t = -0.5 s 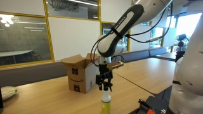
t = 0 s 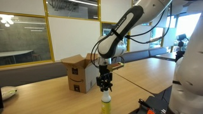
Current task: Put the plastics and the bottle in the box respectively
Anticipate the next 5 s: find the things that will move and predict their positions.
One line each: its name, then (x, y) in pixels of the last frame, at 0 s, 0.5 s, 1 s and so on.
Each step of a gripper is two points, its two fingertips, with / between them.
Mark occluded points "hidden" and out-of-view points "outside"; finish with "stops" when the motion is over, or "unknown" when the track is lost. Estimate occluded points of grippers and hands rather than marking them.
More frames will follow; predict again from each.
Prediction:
yellow and white spray bottle: (106, 101) (105, 95) (104, 89) (103, 82) (101, 65) (98, 54) (95, 49) (91, 53) (88, 58) (85, 61) hidden
gripper: (108, 87)/(102, 91) (107, 89)/(104, 91) (106, 87)/(103, 89) (106, 71)/(102, 72) (104, 54)/(100, 55) (101, 42)/(97, 43) (97, 37)/(93, 38) (92, 40)/(89, 40) (89, 48)/(86, 49) (86, 52)/(83, 52) (86, 56)/(83, 56)

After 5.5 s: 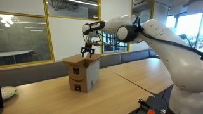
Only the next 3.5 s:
gripper: (90, 58)/(84, 57) (91, 55)/(84, 54) (94, 46)/(86, 45) (101, 42)/(93, 42) (108, 48)/(100, 48) (117, 57)/(109, 58) (125, 61)/(118, 63) (129, 60)/(123, 62)

